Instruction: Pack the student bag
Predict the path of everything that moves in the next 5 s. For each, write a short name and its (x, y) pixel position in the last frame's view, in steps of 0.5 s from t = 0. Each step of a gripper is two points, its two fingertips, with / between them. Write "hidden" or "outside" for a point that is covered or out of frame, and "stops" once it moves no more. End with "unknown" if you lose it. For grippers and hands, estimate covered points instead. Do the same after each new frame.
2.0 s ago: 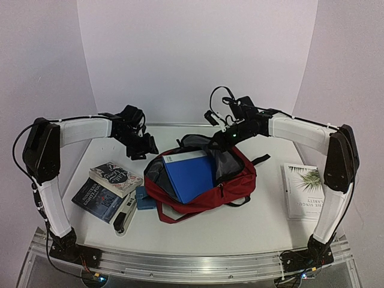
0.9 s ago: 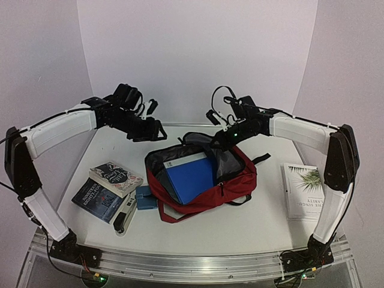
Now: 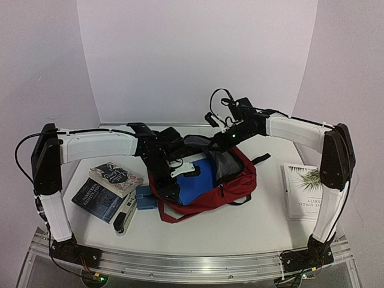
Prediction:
red backpack: (203, 178) (203, 178) (204, 177) (205, 176) (205, 175) (205, 175) (205, 174) (204, 173) (204, 172) (204, 172) (202, 168)
blue binder: (191, 176) (191, 176) (192, 175) (192, 174) (193, 173) (193, 172) (192, 171) (192, 171) stops
robot's left gripper: (173, 190)/(177, 201) (170, 197)/(170, 199) (176, 178)/(177, 180) (166, 178)/(168, 193) (168, 190)/(168, 191) (174, 172)/(174, 172) (168, 169)/(168, 169) (177, 175)/(183, 187) (188, 190)/(190, 198) (194, 177)/(194, 178) (183, 183)/(184, 185)
robot's right gripper: (210, 148)/(210, 148) (210, 149)/(210, 149) (208, 144)/(208, 144) (209, 143)/(209, 143) (210, 143)/(210, 143) (209, 142)/(209, 142) (209, 139)/(209, 139) (209, 140)/(209, 140) (209, 142)/(209, 142) (209, 140)/(209, 140) (206, 134)/(209, 132)

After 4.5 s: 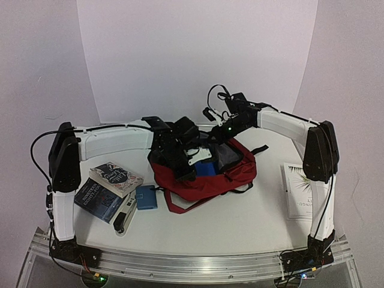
white book with palm leaf: (305, 191) (305, 191) (305, 191) (305, 191) (305, 191) (305, 191) (300, 192) (291, 193) (284, 194) stops
robot's left gripper: (193, 180)/(193, 180) (185, 179)/(186, 181) (182, 159)/(197, 176) (186, 148)/(205, 162) (187, 150)/(205, 164) (187, 150)/(205, 165) (188, 148)/(206, 163) (210, 147)/(228, 157) (219, 157)/(238, 162) (230, 169)/(249, 175) (241, 188)/(256, 194)
robot's right gripper: (209, 141)/(209, 141) (207, 133)/(208, 133) (223, 131)/(237, 125) (293, 164)/(310, 160) (323, 180)/(326, 179) (330, 184)/(330, 184) (321, 188)/(321, 188) (293, 177)/(298, 176) (286, 177)/(299, 174) (281, 190)/(293, 189) (283, 184)/(298, 183)

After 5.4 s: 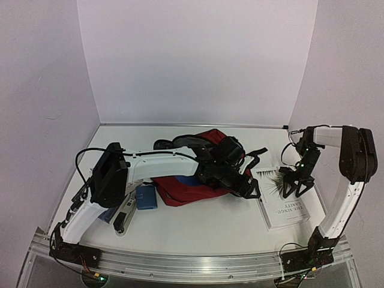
white book with palm leaf: (280, 197) (275, 198) (274, 198) (270, 198) (263, 198) (265, 181) (265, 148) (255, 154) (240, 179) (236, 183) (236, 137)
robot's left gripper: (244, 190)/(259, 197) (244, 193)/(258, 198) (246, 193)/(260, 197) (246, 199)/(259, 200) (245, 197)/(251, 197) (249, 188)/(249, 189) (253, 146)/(253, 146) (229, 146)/(229, 146) (219, 173)/(219, 173) (213, 175)/(214, 177) (174, 135)/(189, 135)
robot's right gripper: (284, 197)/(296, 196) (273, 186)/(286, 190) (284, 173)/(299, 184) (276, 191)/(288, 204) (271, 192)/(282, 204) (272, 181)/(285, 194) (279, 145)/(290, 154) (280, 131)/(285, 128) (262, 154)/(261, 141) (251, 162)/(249, 158) (254, 124)/(254, 125)

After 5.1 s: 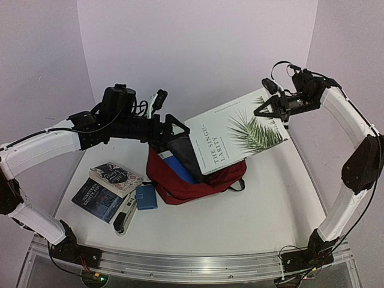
red backpack: (196, 167) (196, 167) (196, 167) (196, 167) (198, 168) (198, 169) (198, 168) (199, 167) (199, 166) (208, 164) (213, 165)
blue binder: (184, 167) (184, 167) (184, 167) (184, 167) (184, 167) (184, 167) (185, 166) (187, 165) hidden (196, 163) (197, 164)
white book with palm leaf: (236, 130) (231, 117) (213, 123) (183, 132) (146, 164) (136, 167) (144, 166) (165, 167) (182, 161) (208, 152) (217, 152)
robot's left gripper: (173, 134)/(189, 131) (185, 129)/(194, 117) (190, 125)/(192, 122) (156, 137)/(157, 134) (124, 167)/(126, 164) (114, 170)/(116, 167) (118, 166)/(120, 163) (137, 168)/(139, 165) (164, 163)/(166, 160) (197, 148)/(199, 146) (188, 162)/(200, 153)
robot's right gripper: (255, 114)/(255, 117) (252, 101)/(252, 104) (248, 99)/(250, 109) (232, 116)/(243, 117) (193, 152)/(203, 147) (180, 166)/(189, 159) (189, 162)/(189, 162) (197, 130)/(197, 130) (195, 138)/(195, 138) (211, 125)/(211, 125) (226, 129)/(226, 129)

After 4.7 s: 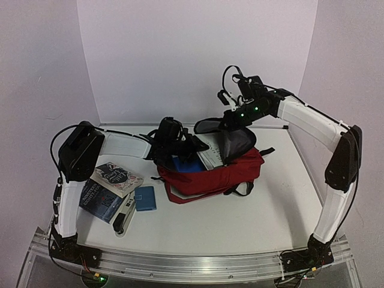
red backpack: (211, 163) (217, 166) (229, 169) stops
blue binder: (196, 163) (202, 166) (216, 171) stops
white book with palm leaf: (219, 149) (220, 154) (231, 158) (224, 166) stops
floral Little Women book: (116, 179) (116, 179) (116, 179) (116, 179) (116, 179) (116, 179) (117, 178) (119, 174) (133, 146) (146, 150) (153, 150)
robot's left gripper: (201, 155)/(207, 148) (184, 154)/(198, 145) (157, 160)/(176, 148) (105, 184)/(121, 162) (95, 205)/(106, 185) (104, 195)/(113, 175) (110, 191)/(115, 180) (112, 181)/(114, 177) (126, 153)/(128, 149) (136, 155)/(138, 152) (142, 156)/(144, 153)
robot's right gripper: (220, 127)/(220, 127) (239, 124)/(239, 124) (236, 139)/(236, 139) (226, 148)/(236, 145) (223, 139)/(235, 136) (223, 138)/(235, 135) (223, 139)/(236, 136) (224, 139)/(236, 136) (217, 151)/(227, 146) (220, 166)/(226, 161) (224, 160)/(224, 160)

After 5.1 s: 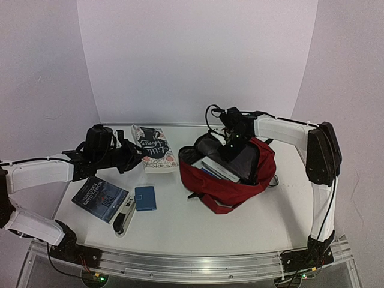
red backpack: (229, 170) (229, 170) (229, 170) (229, 169) (225, 167) (216, 167) (214, 165) (213, 166) (212, 168) (212, 171) (211, 175)
blue binder: (216, 171) (216, 171) (216, 171) (217, 170) (212, 170) (202, 171) (197, 169) (194, 169) (194, 171) (194, 174) (194, 181)
white book with palm leaf: (224, 166) (224, 166) (224, 166) (225, 165) (223, 162) (218, 162) hidden hidden hidden (209, 170) (210, 174)
floral Little Women book: (154, 149) (181, 153) (178, 148) (175, 147) (187, 154) (203, 152) hidden hidden hidden (216, 163) (213, 167)
robot's left gripper: (145, 156)/(147, 152) (172, 160)/(174, 157) (165, 152)/(167, 148) (164, 152)/(166, 149) (175, 159)/(177, 155) (194, 155)/(196, 152) (215, 155)/(217, 153) (208, 163)/(211, 160) (218, 164)/(221, 162) (207, 162)/(210, 160) (207, 169)/(209, 166)
robot's right gripper: (224, 159)/(224, 159) (222, 136)/(223, 135) (216, 166)/(224, 159) (224, 163)/(224, 163) (220, 142)/(220, 142) (216, 137)/(216, 137) (213, 130)/(213, 130) (213, 135)/(213, 135) (212, 135)/(212, 135) (219, 139)/(219, 139) (221, 141)/(221, 141)

